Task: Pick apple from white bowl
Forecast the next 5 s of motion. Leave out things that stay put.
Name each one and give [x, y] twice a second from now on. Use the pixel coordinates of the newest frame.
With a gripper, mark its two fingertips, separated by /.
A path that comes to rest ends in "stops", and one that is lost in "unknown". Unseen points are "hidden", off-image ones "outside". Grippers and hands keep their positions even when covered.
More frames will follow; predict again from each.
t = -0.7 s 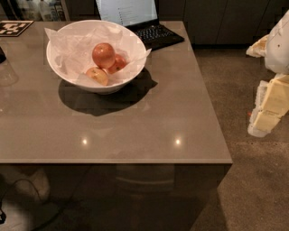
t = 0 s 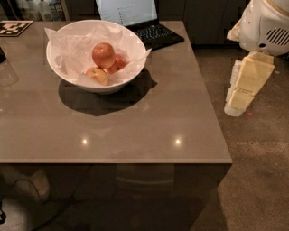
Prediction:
robot gripper: [233, 113]/[228, 37] [203, 96]/[210, 23] [174, 79]/[192, 9] [168, 78]/[186, 8] [149, 70]/[168, 7] [123, 59]/[144, 4] [98, 49]/[119, 2] [92, 51]/[112, 10] [90, 55]/[111, 19] [92, 60]/[112, 28] [91, 66]/[111, 35]

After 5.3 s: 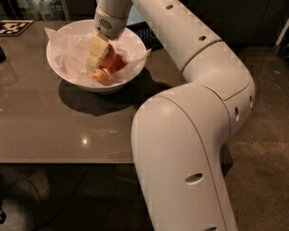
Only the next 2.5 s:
large red apple: [104, 55] [104, 56] [104, 56] [103, 54] [99, 41] [95, 30]
robot gripper: [90, 70]/[111, 39] [92, 68]/[110, 42] [95, 66]/[109, 45] [96, 63]/[107, 46] [90, 51]/[103, 33] [85, 40]/[100, 22]

